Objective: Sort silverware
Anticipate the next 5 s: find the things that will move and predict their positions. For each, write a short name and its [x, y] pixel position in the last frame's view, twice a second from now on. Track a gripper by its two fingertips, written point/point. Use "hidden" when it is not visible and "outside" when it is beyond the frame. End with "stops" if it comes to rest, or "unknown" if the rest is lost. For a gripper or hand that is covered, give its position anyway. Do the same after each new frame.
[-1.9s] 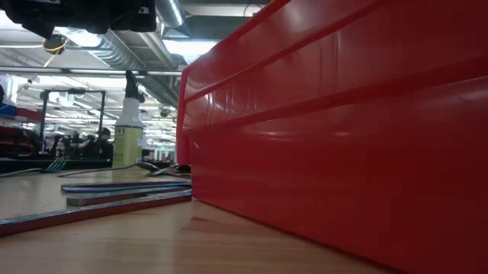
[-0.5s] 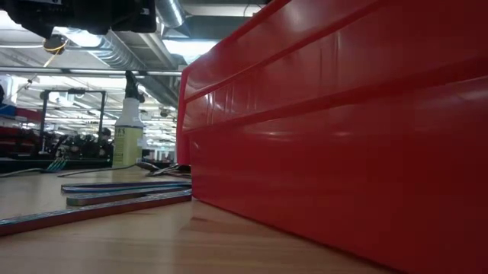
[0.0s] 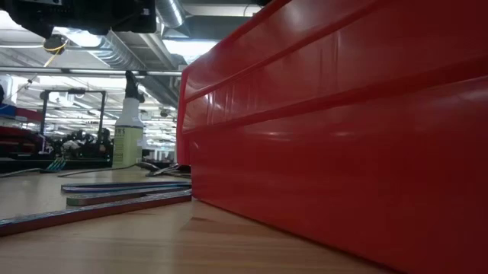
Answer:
red plastic bin: [343, 135] [348, 130] [356, 17] [376, 15] [373, 45] [377, 74] [359, 81] [342, 82] [325, 79] [336, 83] [365, 89]
robot's left gripper: [142, 9]/[142, 9] [142, 9]/[142, 9] [149, 18]/[149, 18] [167, 36]/[167, 36] [172, 43]/[172, 43] [180, 63]/[180, 63] [182, 70]/[182, 70] stops
robot's right gripper: [400, 127]/[409, 129] [422, 111]/[422, 111] outside [376, 19]/[376, 19] [359, 65]/[359, 65] [359, 84]/[359, 84] [342, 83]/[342, 83] [330, 81]/[330, 81] [311, 72]/[311, 72] [328, 79]/[328, 79] [350, 88]/[350, 88]

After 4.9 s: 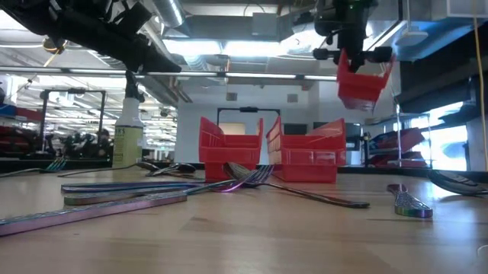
red plastic bin: [363, 85] [372, 104] [379, 120] [384, 131] [389, 140] [387, 145] [386, 145] [383, 155] stops
robot's left gripper: [181, 72]/[181, 72] [181, 72]/[181, 72] [181, 72]/[181, 72] [181, 72]/[181, 72] [177, 83]/[177, 83] [162, 107]/[162, 107] [155, 114]/[155, 114] stops
robot's right gripper: [347, 85]/[347, 85] [360, 106]/[360, 106] [351, 121]/[351, 121] [357, 133]/[357, 133] [357, 139]/[357, 139] [351, 148]/[351, 148] [350, 147]/[350, 147] [351, 147]/[345, 147] [352, 138]/[342, 137] [313, 85]/[311, 86] [292, 70]/[293, 71]

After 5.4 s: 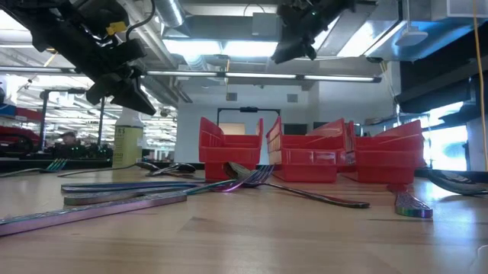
robot's left gripper: [154, 115]/[154, 115] [153, 117]/[153, 117] [153, 117]/[153, 117] [153, 117]/[153, 117] [153, 116]/[153, 116] [157, 113]/[157, 113] [156, 113]/[156, 113] [160, 109]/[160, 109] [164, 104]/[164, 104] stops
robot's right gripper: [273, 54]/[276, 58] [268, 47]/[272, 53] [304, 77]/[310, 80] [348, 90]/[354, 91] [374, 116]/[382, 116] [365, 133]/[373, 135] [357, 131]/[365, 133] [340, 90]/[345, 95] [382, 85]/[381, 85] [404, 141]/[403, 141] [385, 159]/[385, 159]

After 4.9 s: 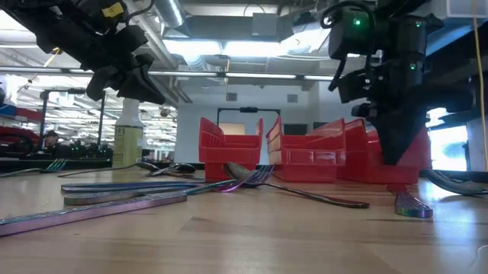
robot's left gripper: [164, 104]/[164, 104] [164, 104]/[164, 104] [164, 104]/[164, 104] [164, 104]/[164, 104] [164, 104]/[164, 104] [185, 52]/[185, 52] outside outside outside outside outside
robot's right gripper: [391, 159]/[391, 159] [378, 157]/[378, 157] [342, 136]/[342, 136] [329, 149]/[329, 149] [321, 124]/[321, 124] [300, 90]/[300, 90] [294, 33]/[294, 33] outside outside [188, 37]/[188, 37] [137, 93]/[127, 94]

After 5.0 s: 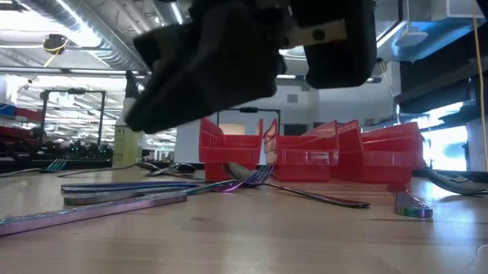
iridescent table knife: [89, 212] [89, 211] [88, 211] [89, 209] [88, 209] [88, 209] [88, 209] [89, 210] [91, 211] [96, 212] [103, 209]
robot's right gripper: [137, 93]/[127, 94] [114, 97]/[105, 98] [122, 90]/[105, 90] [117, 171]/[102, 168] [100, 181]/[88, 178] [94, 198]/[84, 195] [112, 215]/[97, 210] [117, 236]/[108, 234] [114, 237]/[107, 235] [116, 199]/[109, 199] [137, 169]/[133, 170]

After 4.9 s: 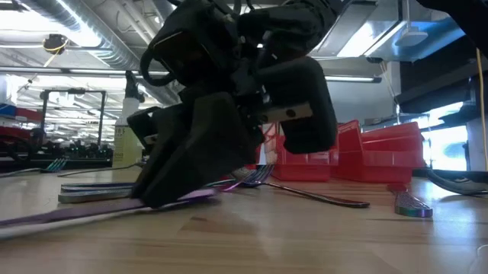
robot's right gripper: [141, 175]/[134, 176] [139, 173]/[139, 173] [144, 172]/[139, 173] [142, 172]/[136, 173] [139, 171]/[133, 171] [136, 167]/[131, 167] [129, 108]/[121, 108] [146, 157]/[114, 146] [147, 180]/[109, 171] [149, 192]/[119, 189] [165, 218]/[136, 210]

